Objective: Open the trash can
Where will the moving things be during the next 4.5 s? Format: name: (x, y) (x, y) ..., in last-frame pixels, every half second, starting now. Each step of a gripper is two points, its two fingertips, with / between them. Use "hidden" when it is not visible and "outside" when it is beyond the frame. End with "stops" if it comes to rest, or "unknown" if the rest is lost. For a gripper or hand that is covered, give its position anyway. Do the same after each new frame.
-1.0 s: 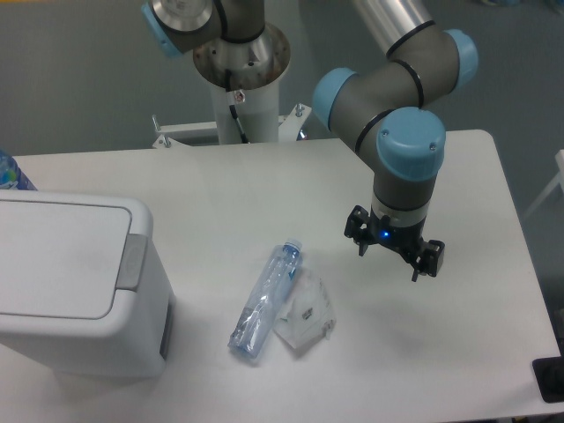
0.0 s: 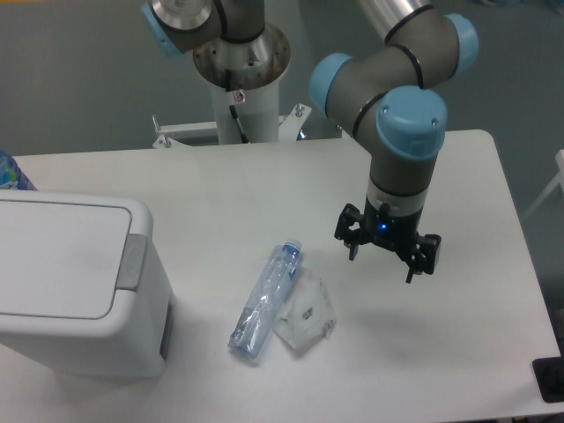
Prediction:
gripper: (410, 276)/(358, 256) (366, 279)/(306, 264) (271, 264)/(205, 243) (227, 284)/(158, 262) (211, 292)/(144, 269) (204, 295)/(139, 272) (202, 295)/(136, 272) (202, 296)/(137, 273) (207, 296)/(140, 275) (225, 302)/(156, 283)

